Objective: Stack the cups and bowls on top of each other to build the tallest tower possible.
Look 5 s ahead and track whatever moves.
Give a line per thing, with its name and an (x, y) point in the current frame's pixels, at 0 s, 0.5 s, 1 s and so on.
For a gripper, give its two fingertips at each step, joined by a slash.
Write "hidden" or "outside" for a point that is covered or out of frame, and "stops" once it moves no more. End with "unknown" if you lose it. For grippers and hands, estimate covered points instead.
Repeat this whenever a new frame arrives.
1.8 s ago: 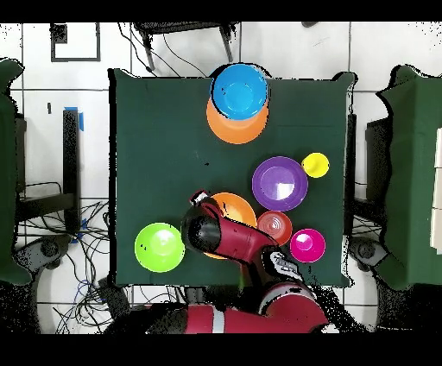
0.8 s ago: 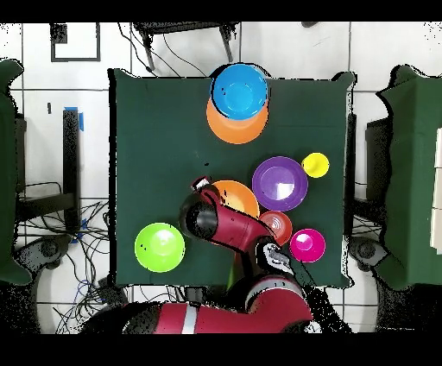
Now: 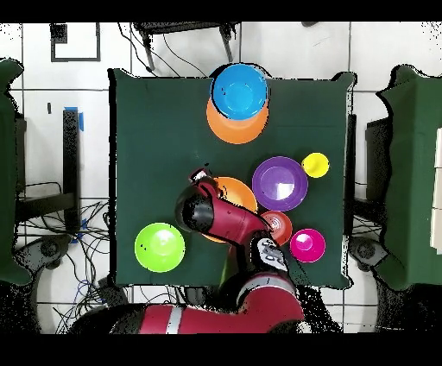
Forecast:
gripper: (209, 170)/(216, 180) (205, 164)/(213, 175) (198, 164)/(206, 176) (169, 183)/(176, 195) (167, 195)/(172, 207) (176, 197)/(181, 209) (168, 209)/(173, 221) (165, 213)/(170, 225) (166, 213)/(170, 225) (164, 211)/(169, 222) (162, 208)/(167, 220)

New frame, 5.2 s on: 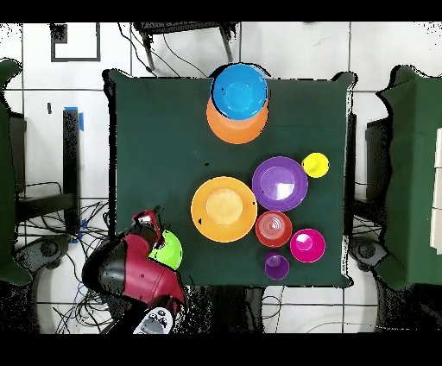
lime green bowl: (157, 252) (157, 252) (157, 252) (157, 252) (158, 248) (158, 247) (158, 246) (158, 246) (165, 247) (181, 245) (180, 245)
gripper: (163, 209)/(167, 221) (163, 210)/(168, 222) (159, 211)/(164, 223) (162, 215)/(167, 227) (169, 217)/(173, 229) (171, 219)/(175, 230) (171, 219)/(175, 230) (170, 218)/(174, 230) (170, 218)/(174, 229) (174, 222)/(174, 222) (175, 221)/(175, 221)

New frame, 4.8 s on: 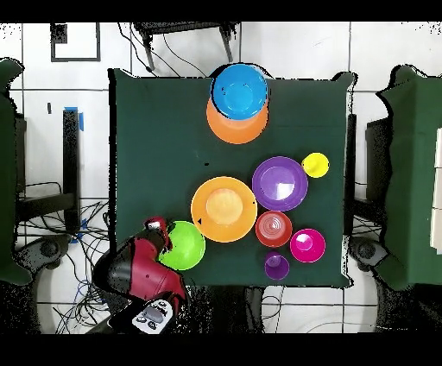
lime green bowl: (180, 245) (180, 245) (178, 238) (164, 226) (152, 224) (158, 215) (187, 203) (203, 197) (226, 177) (249, 154) (265, 140)
gripper: (175, 222)/(175, 222) (176, 221)/(176, 221) (172, 216)/(172, 216) (157, 215)/(157, 215) (147, 210)/(147, 210) (153, 202)/(153, 202) (183, 191)/(183, 191) (196, 185)/(196, 185) (214, 171)/(214, 171) (239, 145)/(239, 145) (259, 131)/(259, 131)

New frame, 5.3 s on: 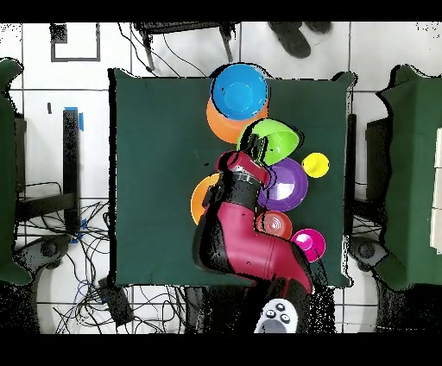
lime green bowl: (269, 143) (261, 137) (257, 147) (249, 160) (226, 167) (206, 164) (198, 164) (185, 172) (168, 183) (164, 196) (160, 210)
gripper: (259, 136)/(259, 136) (248, 134)/(248, 134) (245, 143)/(245, 143) (239, 156)/(239, 156) (217, 166)/(217, 166) (197, 161)/(197, 161) (199, 160)/(199, 160) (185, 170)/(185, 170) (162, 184)/(162, 184) (168, 195)/(168, 195) (167, 201)/(167, 201)

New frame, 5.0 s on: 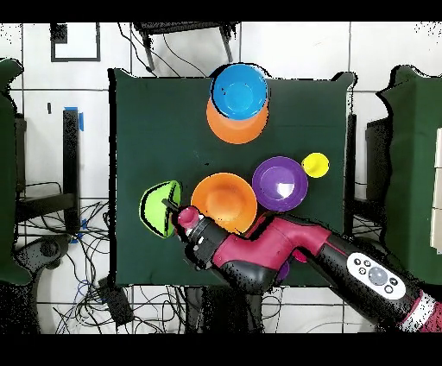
lime green bowl: (161, 209) (153, 221) (151, 217) (155, 211) (165, 206) (175, 204) (180, 199) (182, 200) (189, 201) (202, 201) (208, 198)
gripper: (167, 201)/(167, 201) (166, 212)/(166, 212) (164, 211)/(164, 211) (168, 203)/(168, 203) (177, 199)/(177, 199) (189, 196)/(189, 196) (194, 192)/(194, 192) (196, 192)/(196, 192) (203, 194)/(203, 194) (222, 192)/(222, 192) (224, 190)/(224, 190)

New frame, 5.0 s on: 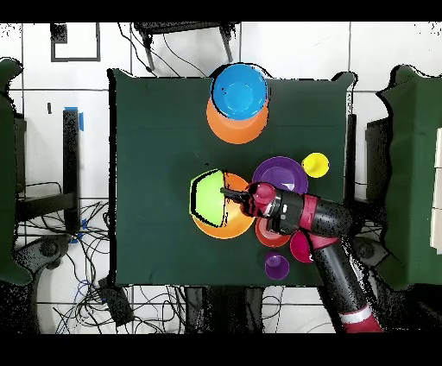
lime green bowl: (209, 198) (198, 196) (189, 192) (193, 187) (197, 188) (203, 185) (210, 184) (215, 185) (219, 188) (223, 195) (228, 202)
gripper: (223, 190)/(223, 190) (212, 190)/(212, 190) (201, 183)/(201, 183) (208, 180)/(208, 180) (211, 181)/(211, 181) (217, 178)/(217, 178) (225, 177)/(225, 177) (229, 177)/(229, 177) (233, 180)/(233, 180) (237, 187)/(237, 187) (242, 195)/(242, 195)

